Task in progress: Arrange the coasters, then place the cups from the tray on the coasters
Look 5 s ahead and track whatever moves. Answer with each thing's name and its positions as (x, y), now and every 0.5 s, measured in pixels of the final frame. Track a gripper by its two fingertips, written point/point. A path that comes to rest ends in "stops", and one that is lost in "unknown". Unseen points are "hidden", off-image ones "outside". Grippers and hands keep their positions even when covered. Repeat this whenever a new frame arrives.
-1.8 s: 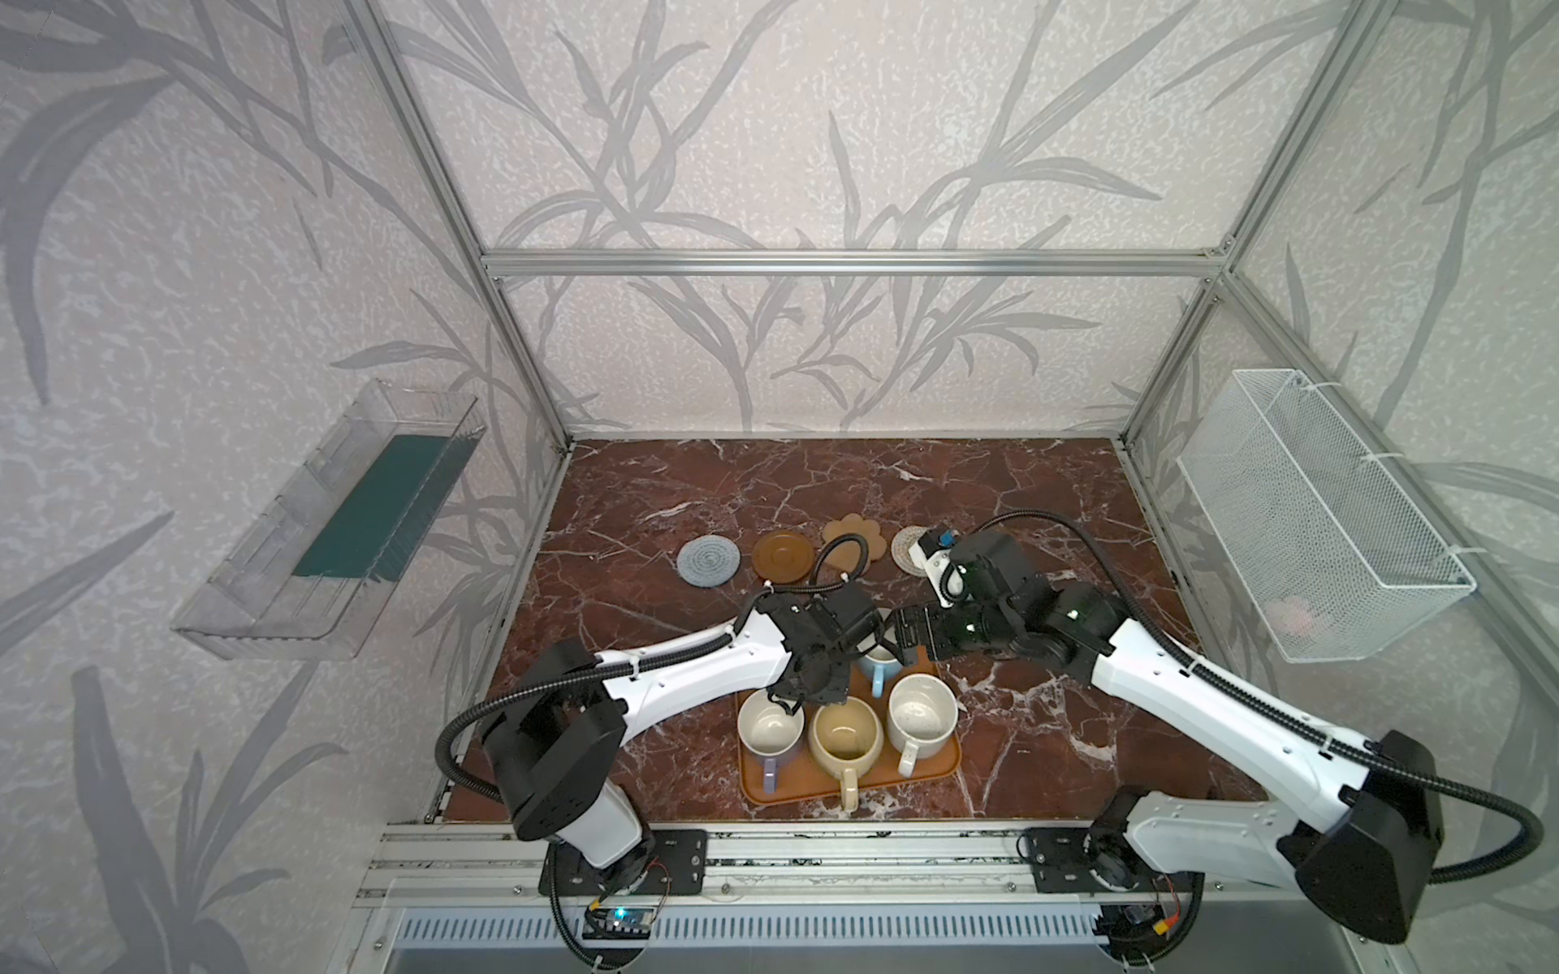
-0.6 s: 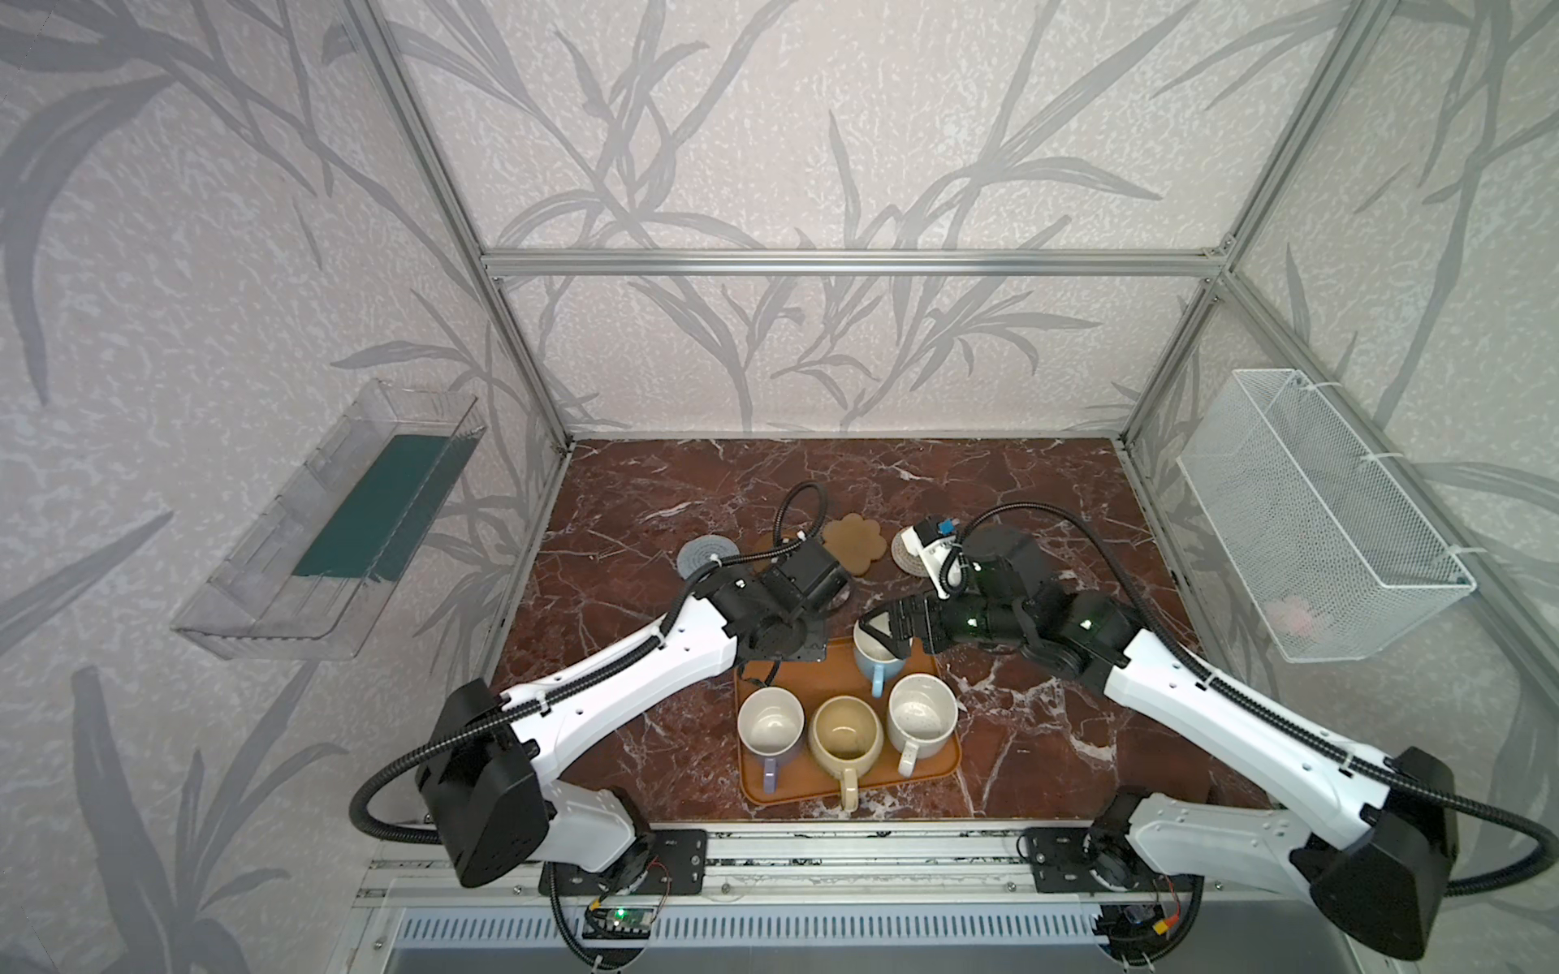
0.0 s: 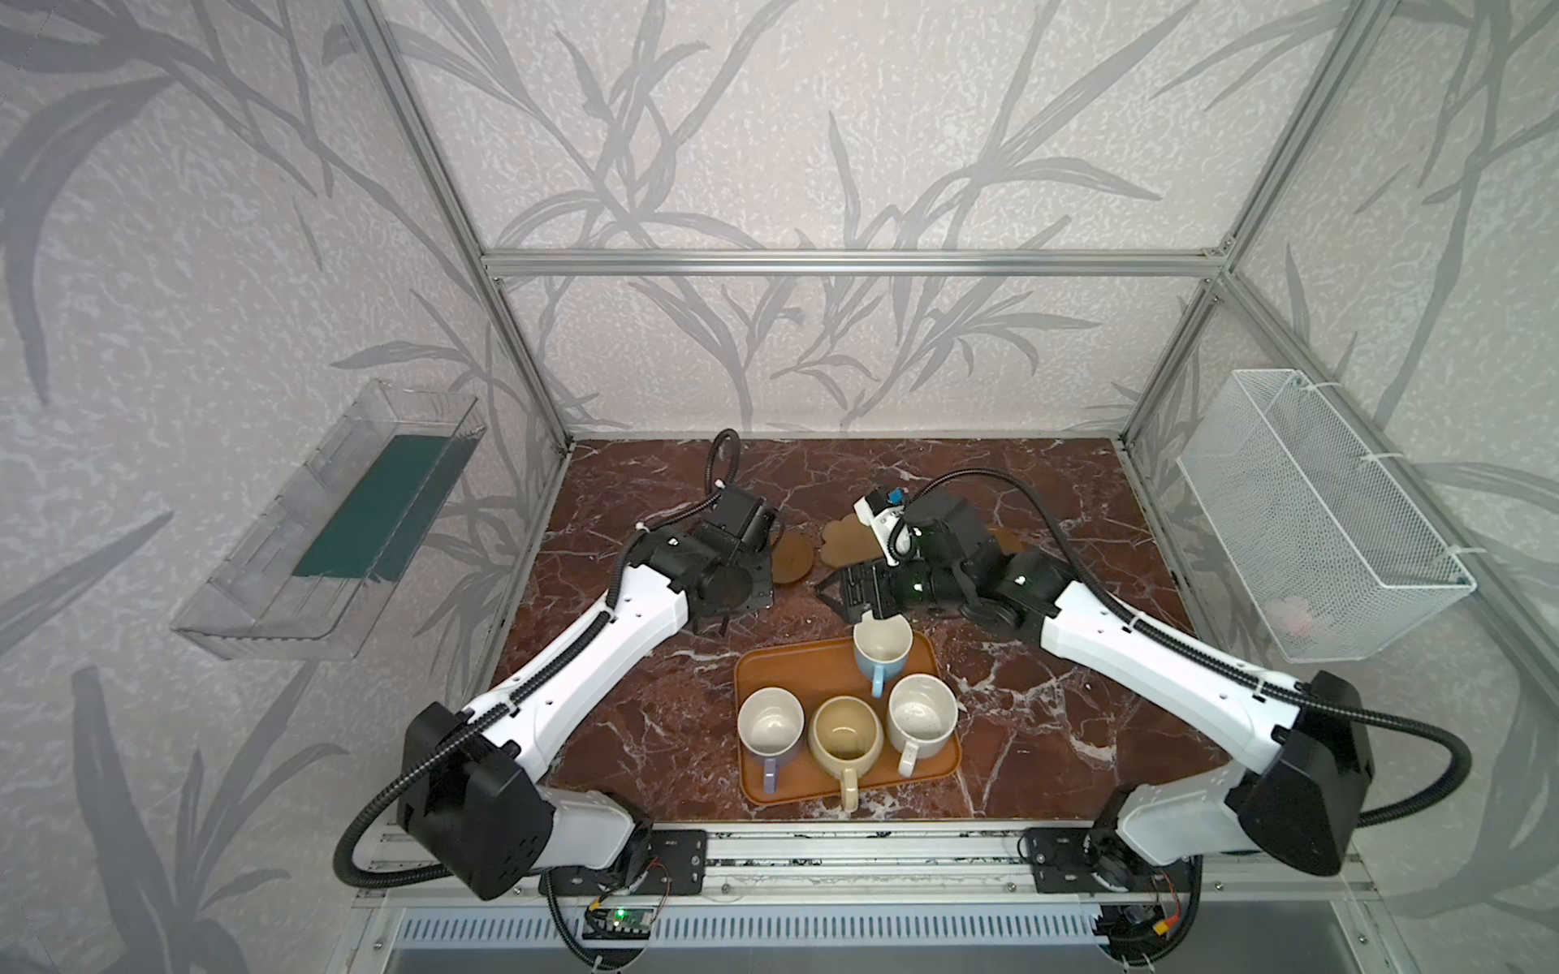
robot's left gripper: (750, 589)/(758, 588) (719, 569)/(727, 568) (709, 549)/(716, 548) (711, 543)/(718, 542) (706, 551)/(713, 550) (706, 552)/(713, 551) (699, 561)/(713, 560) (676, 561)/(730, 554) (676, 541)/(733, 529) (706, 540)/(758, 524) (747, 581)/(797, 574)
robot's right gripper: (816, 593)/(865, 578) (776, 565)/(828, 555) (756, 561)/(808, 552) (756, 565)/(808, 556) (753, 568)/(804, 559) (755, 573)/(806, 564) (755, 573)/(806, 564) (761, 576)/(812, 567) (786, 579)/(840, 568) (837, 602)/(894, 588) (871, 646)/(934, 631)

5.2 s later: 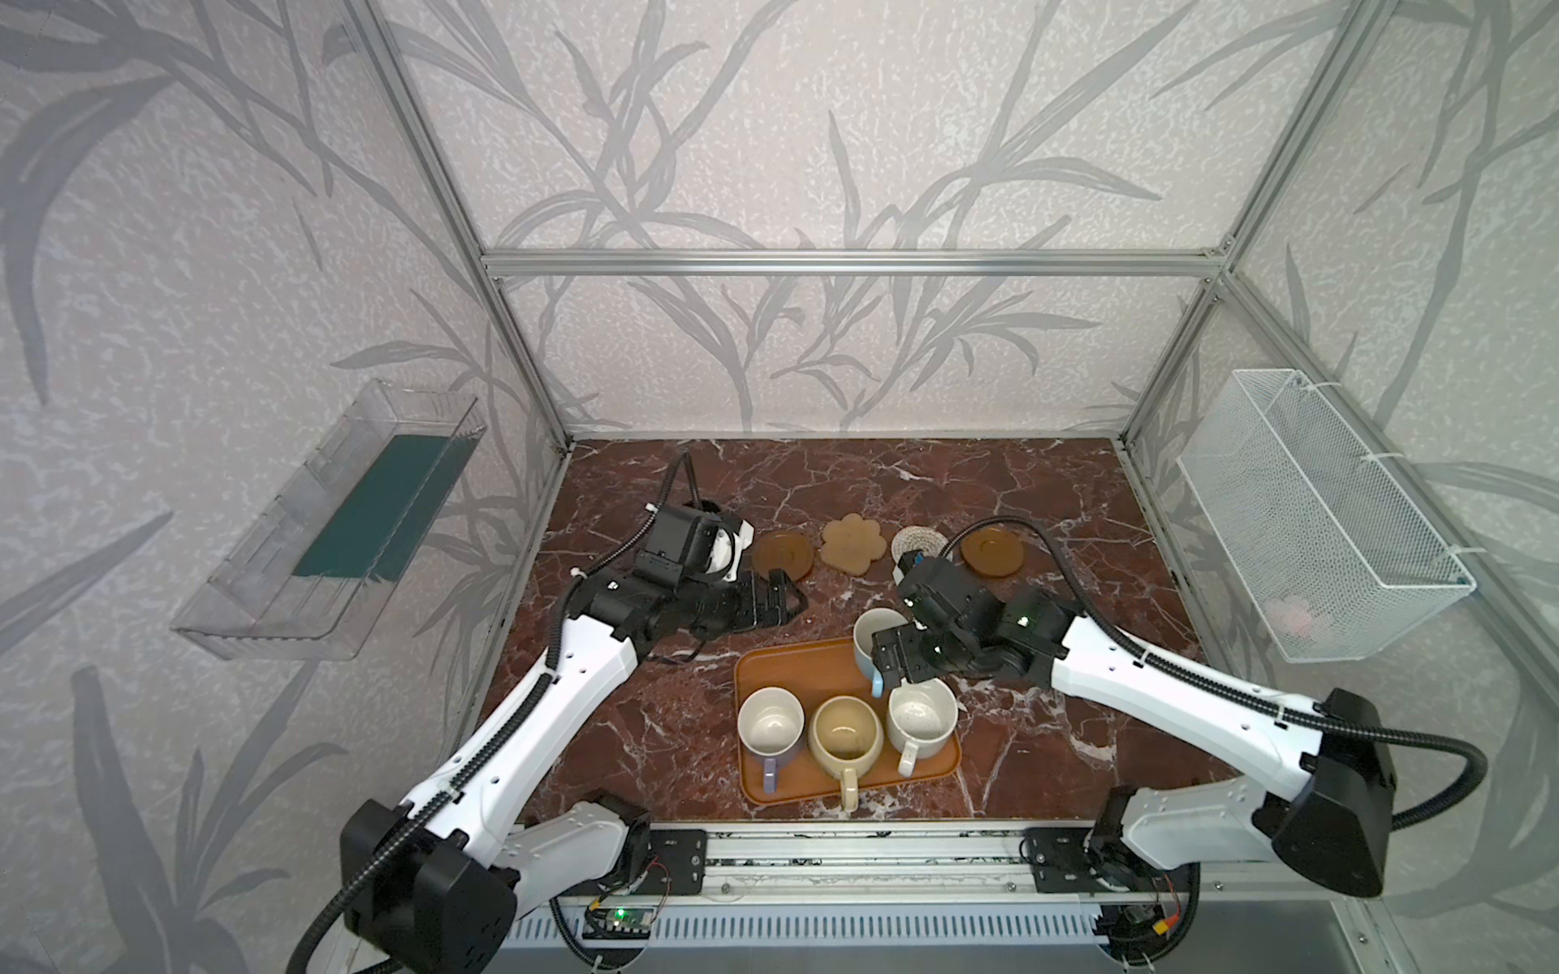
light blue mug: (882, 648) (882, 648) (881, 647) (877, 644) (866, 640) (864, 640) (862, 640) (862, 640) (862, 631) (857, 610) (841, 580)
robot's left gripper: (759, 612)/(808, 606) (771, 626)/(820, 619) (774, 628)/(822, 620) (771, 633)/(819, 624) (771, 633)/(819, 624) (771, 632)/(819, 623) (769, 631)/(817, 620) (768, 627)/(815, 615) (773, 618)/(818, 604) (776, 611)/(818, 592) (766, 590)/(808, 567)
robot's right gripper: (874, 658)/(937, 642) (869, 672)/(924, 659) (866, 673)/(915, 660) (865, 674)/(903, 663) (857, 675)/(886, 664) (863, 674)/(883, 667) (867, 672)/(879, 667) (867, 670)/(877, 667) (868, 664)/(877, 661) (864, 642)/(874, 639) (847, 608)/(857, 605)

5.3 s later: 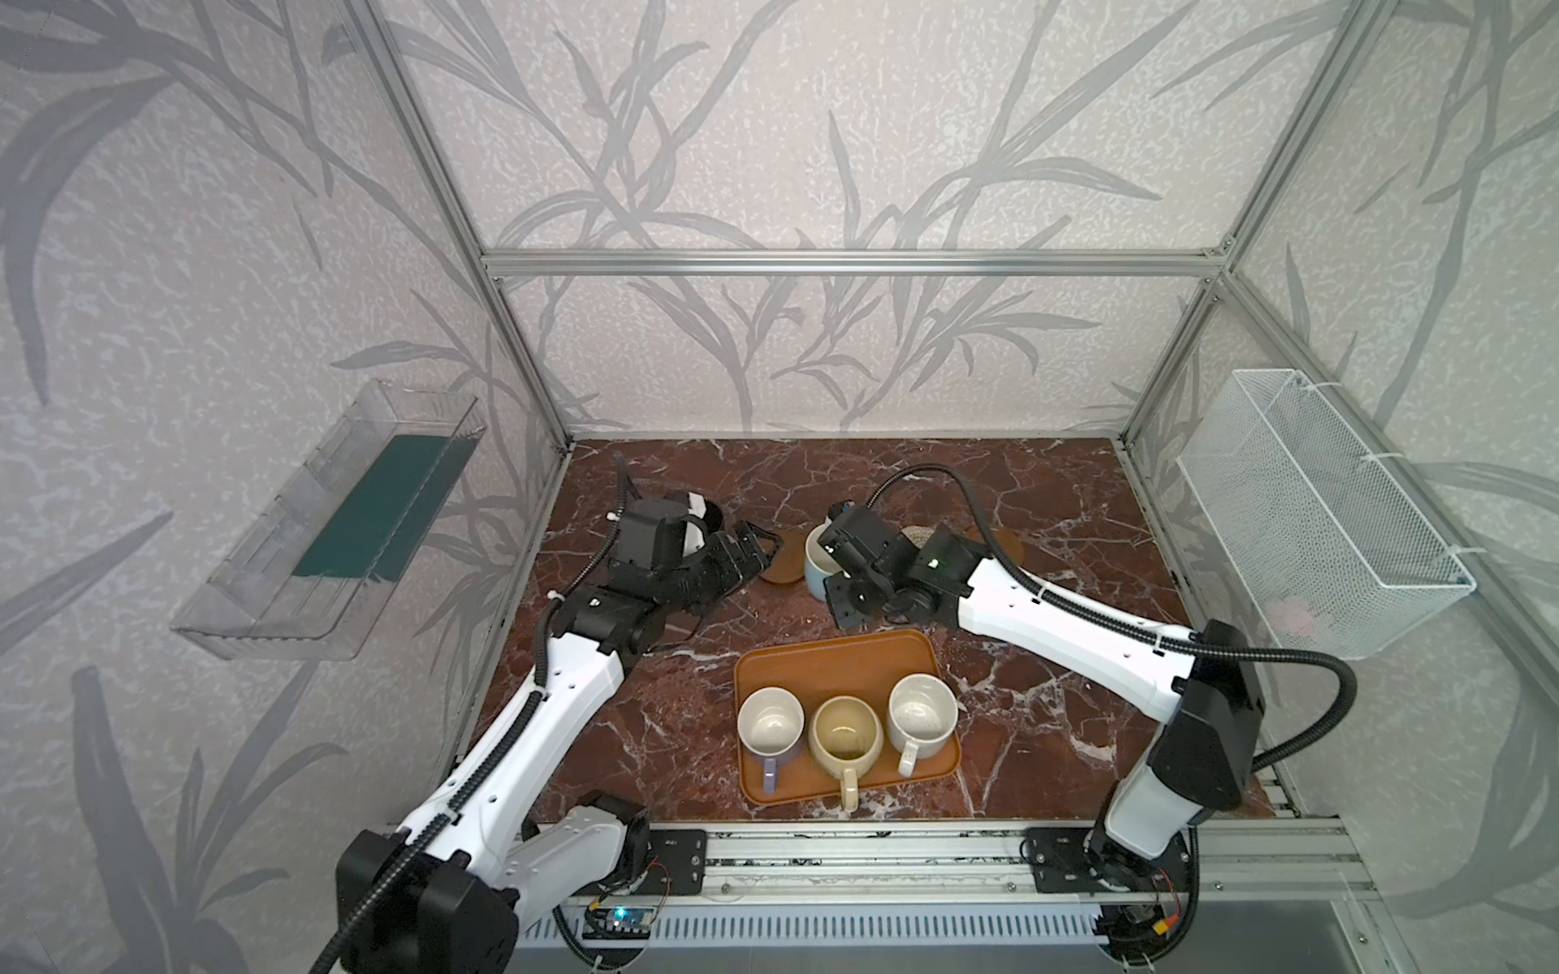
light blue mug: (831, 562) (816, 544) (795, 533) (778, 529) stops
robot's left gripper: (746, 573)/(785, 546) (729, 556)/(765, 526) (715, 550)/(752, 519) (698, 549)/(736, 516) (697, 548)/(735, 515) (691, 546)/(727, 512) (695, 545)/(728, 510) (696, 553)/(729, 517) stops
robot's right gripper: (839, 595)/(849, 592) (822, 575)/(831, 573) (793, 556)/(802, 554) (779, 553)/(788, 551) (788, 559)/(797, 557) (787, 561)/(796, 559) (785, 560)/(793, 558) (780, 562)/(790, 560) (774, 565)/(792, 562) stops

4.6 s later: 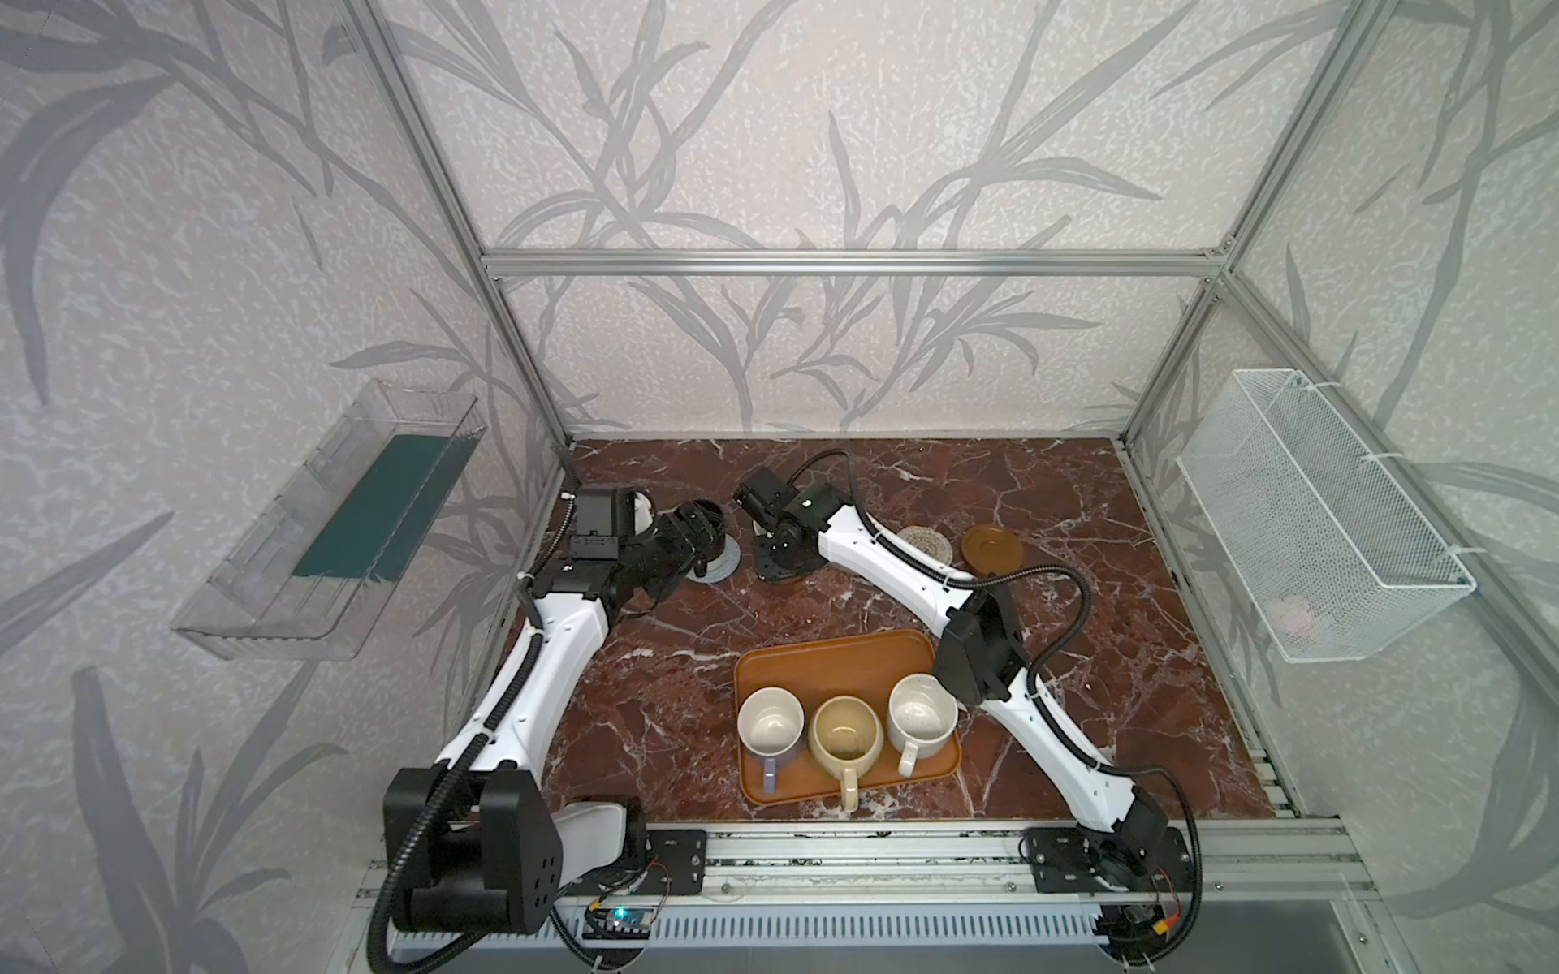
robot's left gripper: (695, 556)/(728, 521) (696, 562)/(728, 527) (703, 574)/(735, 539) (706, 577)/(739, 542) (709, 595)/(747, 563) (725, 642)/(775, 617) (726, 693)/(785, 673) (738, 732)/(802, 719) (738, 762)/(796, 750) (755, 768)/(791, 761) (757, 772)/(784, 767)
robot's right gripper: (769, 569)/(787, 566) (768, 570)/(791, 566) (767, 570)/(788, 566) (761, 575)/(782, 571) (763, 571)/(804, 563) (796, 579)/(858, 562) (828, 614)/(883, 587) (833, 657)/(883, 627) (820, 697)/(864, 660) stops

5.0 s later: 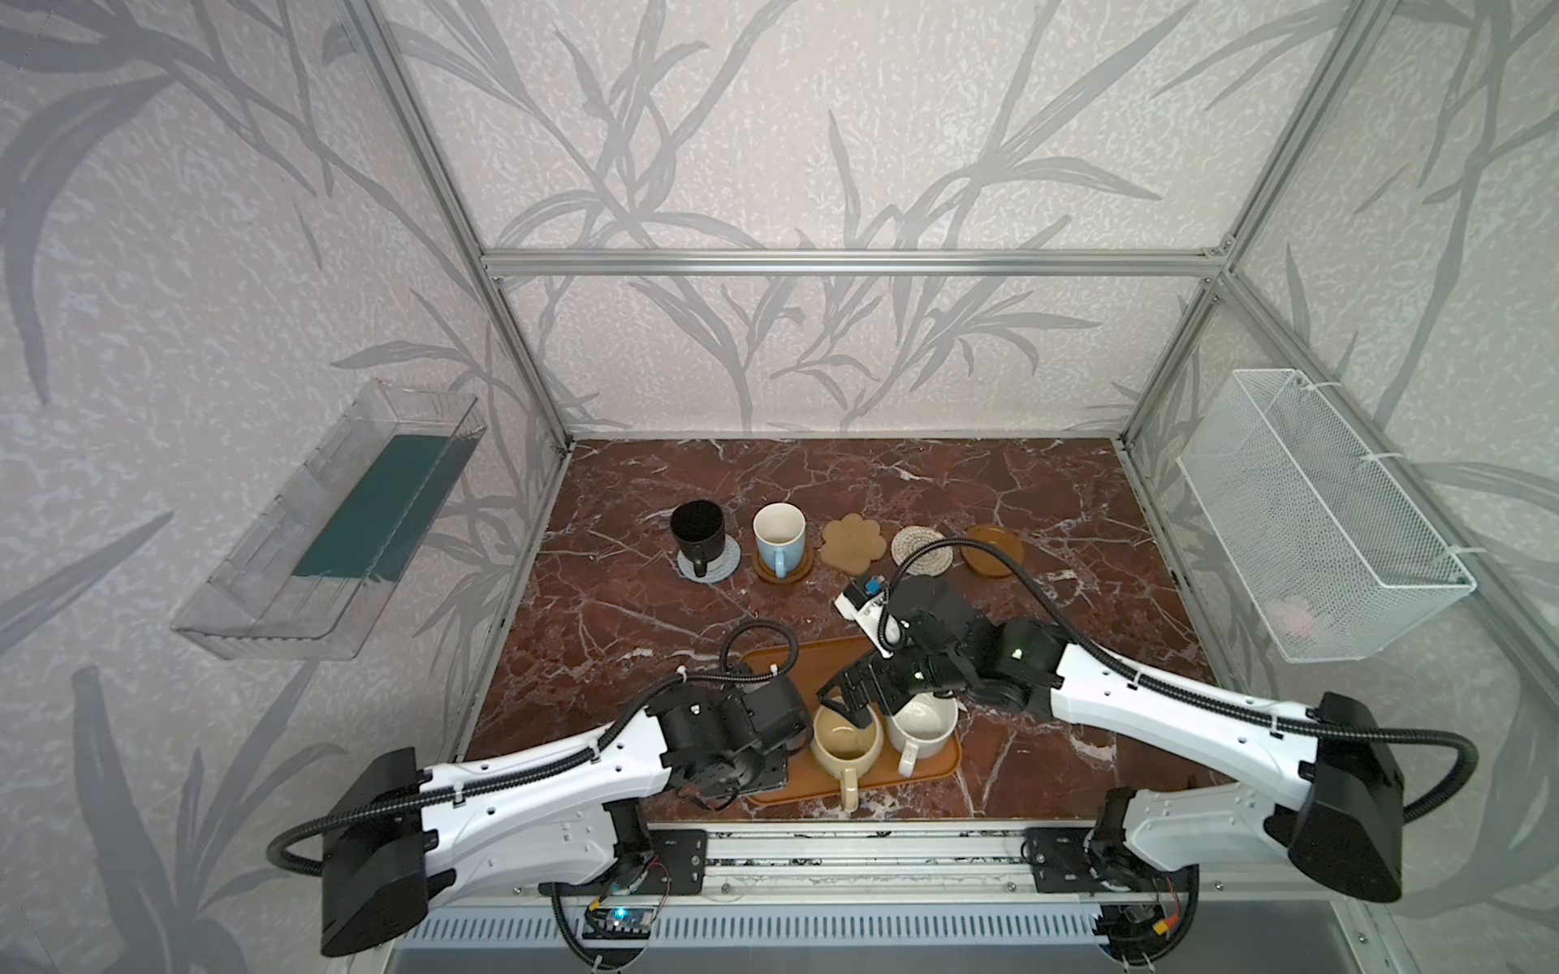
robot's left gripper: (757, 772)/(784, 767) (762, 768)/(780, 766) (768, 764)/(776, 764) (765, 764)/(773, 763) (763, 751)/(771, 751) (764, 731)/(772, 731) (770, 705)/(778, 706) (794, 654)/(802, 655) (822, 608)/(830, 609) (849, 575)/(856, 577) (855, 554)/(861, 555)
robot's right gripper: (819, 700)/(864, 665) (825, 709)/(871, 677) (828, 707)/(875, 677) (833, 712)/(880, 683) (824, 708)/(868, 679) (819, 703)/(863, 674) (819, 683)/(865, 656) (862, 613)/(908, 602) (896, 579)/(944, 575) (915, 563)/(961, 564) (914, 563)/(959, 566)

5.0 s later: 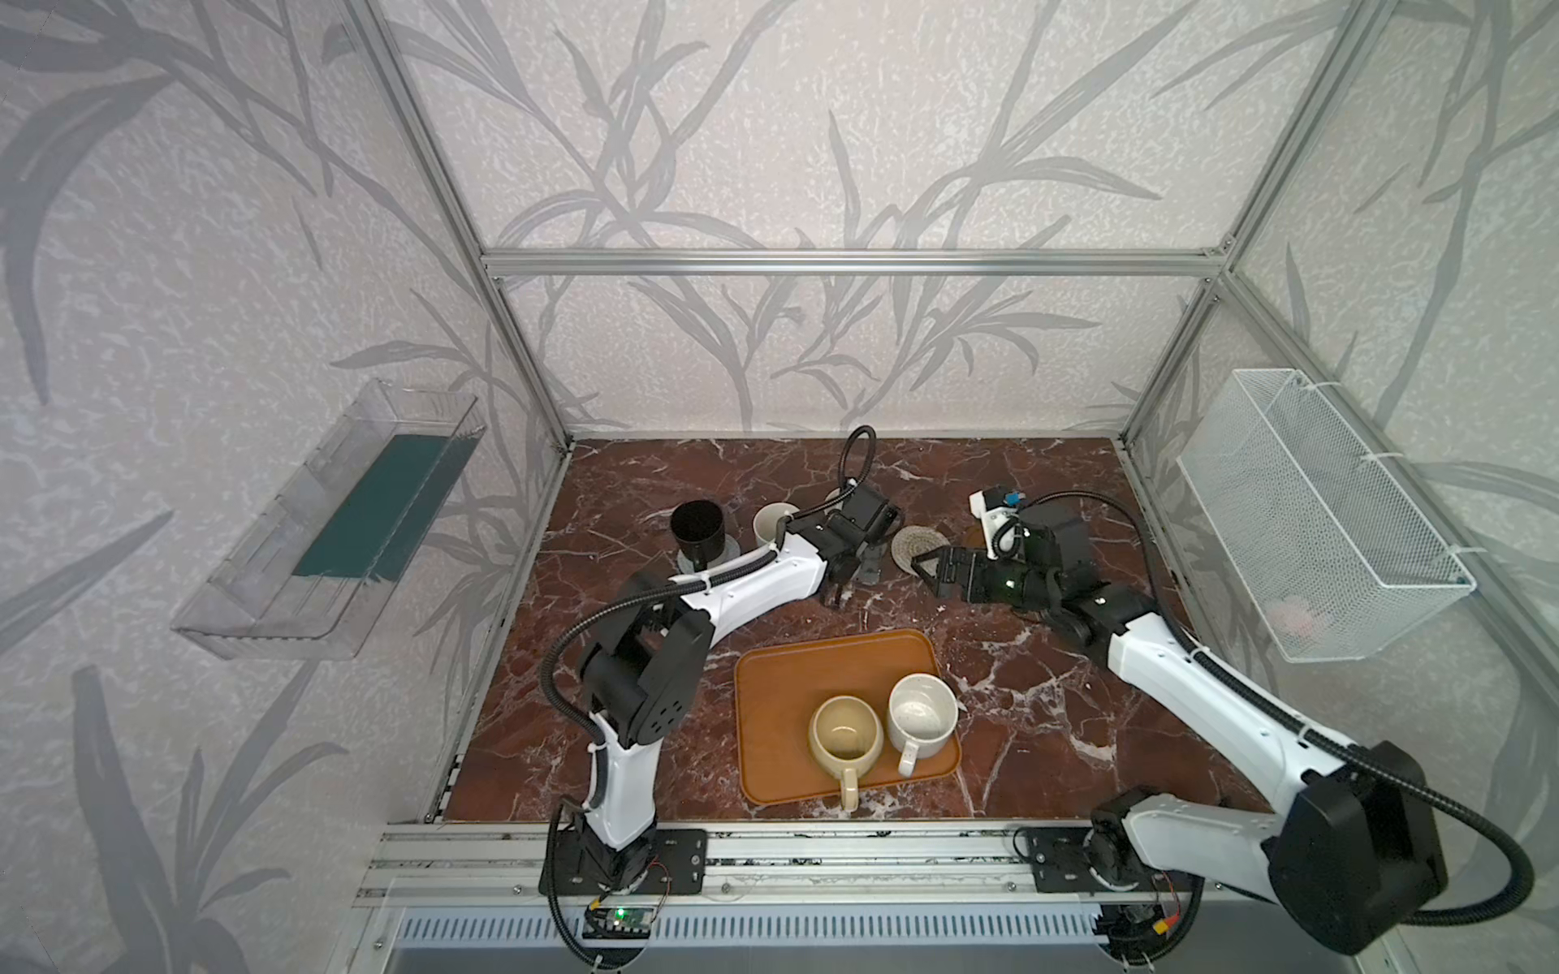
robot's left gripper: (855, 553)/(862, 554) (859, 547)/(866, 547) (855, 549)/(861, 550) (858, 549)/(864, 549) (854, 550)/(868, 550) (856, 550)/(878, 550) (853, 547)/(888, 546) (839, 538)/(895, 533) (792, 583)/(846, 576) (767, 643)/(819, 631) (756, 659)/(806, 644)
robot's right gripper: (913, 562)/(958, 566) (907, 551)/(950, 557) (909, 555)/(952, 562) (909, 558)/(951, 564) (911, 558)/(954, 565) (913, 558)/(955, 564) (923, 568)/(966, 571) (909, 619)/(958, 603) (873, 724)/(921, 680) (853, 770)/(888, 734) (849, 793)/(876, 769)

